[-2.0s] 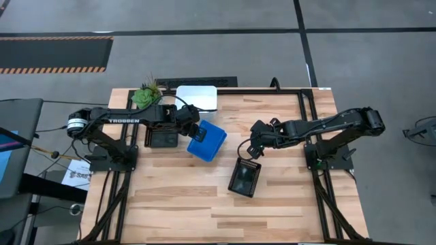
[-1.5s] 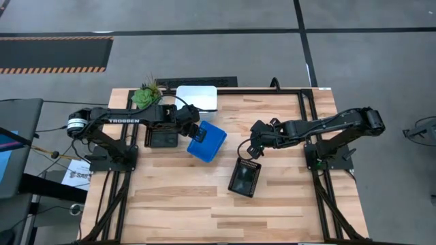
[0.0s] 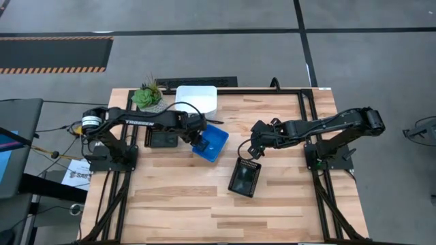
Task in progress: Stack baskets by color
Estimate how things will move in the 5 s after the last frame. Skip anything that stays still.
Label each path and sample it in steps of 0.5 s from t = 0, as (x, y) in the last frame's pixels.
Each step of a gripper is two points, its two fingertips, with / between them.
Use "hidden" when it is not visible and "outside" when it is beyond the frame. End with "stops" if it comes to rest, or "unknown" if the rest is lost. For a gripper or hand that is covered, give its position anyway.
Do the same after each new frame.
black plastic basket: (245, 178) (245, 178) (245, 178) (245, 178) (245, 178) (243, 177) (236, 175) (234, 175) (234, 175) (231, 178) (230, 181)
robot's left gripper: (197, 140)/(199, 142) (199, 136)/(201, 138) (211, 148)/(212, 151) (214, 151)/(218, 157) (226, 158)/(230, 163) (229, 164)/(233, 169) (227, 168)/(231, 173) (224, 168)/(228, 173) (223, 168)/(226, 172) (224, 170)/(225, 171) (225, 173)/(225, 173)
robot's right gripper: (253, 141)/(259, 134) (253, 143)/(260, 135) (264, 170)/(272, 163) (242, 174)/(248, 167) (260, 185)/(267, 178) (262, 181)/(270, 176) (249, 180)/(257, 174) stops

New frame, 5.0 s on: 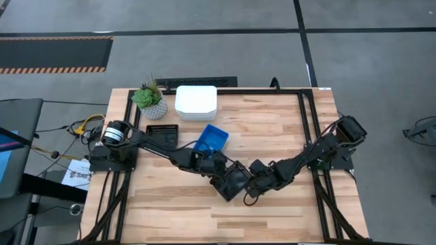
black plastic basket: (230, 181) (230, 181) (219, 177) (204, 180) (201, 180) (198, 187) (198, 188) (195, 188) (182, 188) (167, 164) (164, 148)
robot's left gripper: (225, 173)/(225, 173) (224, 171)/(224, 171) (218, 169)/(218, 169) (203, 177)/(203, 177) (198, 173)/(198, 173) (195, 168)/(197, 173) (194, 172)/(196, 178) (193, 175)/(194, 177) (178, 178)/(178, 178) (165, 152)/(165, 152) (160, 131)/(160, 131)
robot's right gripper: (250, 181)/(257, 175) (253, 188)/(260, 180) (260, 188)/(266, 180) (260, 185)/(266, 178) stops

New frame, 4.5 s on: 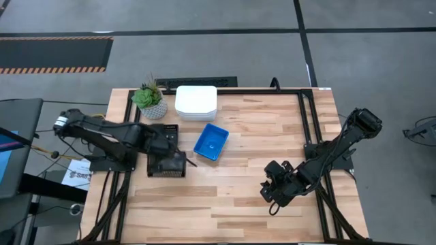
black plastic basket: (167, 164) (164, 148) (161, 133) (161, 134) stops
robot's left gripper: (165, 152)/(165, 152) (160, 131)/(160, 131) (158, 122)/(158, 122) (157, 122)/(157, 122) (156, 126)/(156, 126) (159, 125)/(159, 128) (162, 117)/(163, 124) (180, 123)/(180, 128) (156, 132)/(154, 138) (162, 151)/(159, 157) (162, 155)/(160, 161)
robot's right gripper: (261, 185)/(267, 177) (261, 184)/(267, 177) (261, 184)/(267, 177) (261, 184)/(267, 177) (261, 185)/(267, 177) (261, 184)/(267, 177) (260, 184)/(267, 176) (247, 173)/(253, 165) (241, 155)/(243, 142) (271, 134)/(271, 121) (288, 133)/(286, 123)

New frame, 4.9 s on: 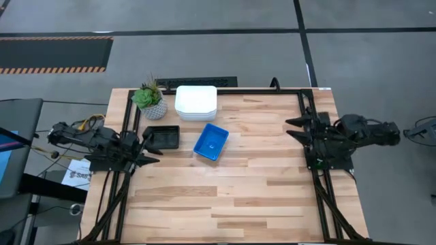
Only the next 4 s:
robot's left gripper: (163, 155)/(160, 161) (165, 158)/(163, 163) (166, 164)/(163, 170) (162, 171)/(158, 176) (163, 169)/(160, 174) stops
robot's right gripper: (285, 132)/(284, 121) (277, 146)/(275, 136) (275, 148)/(273, 138) (271, 147)/(271, 137) stops

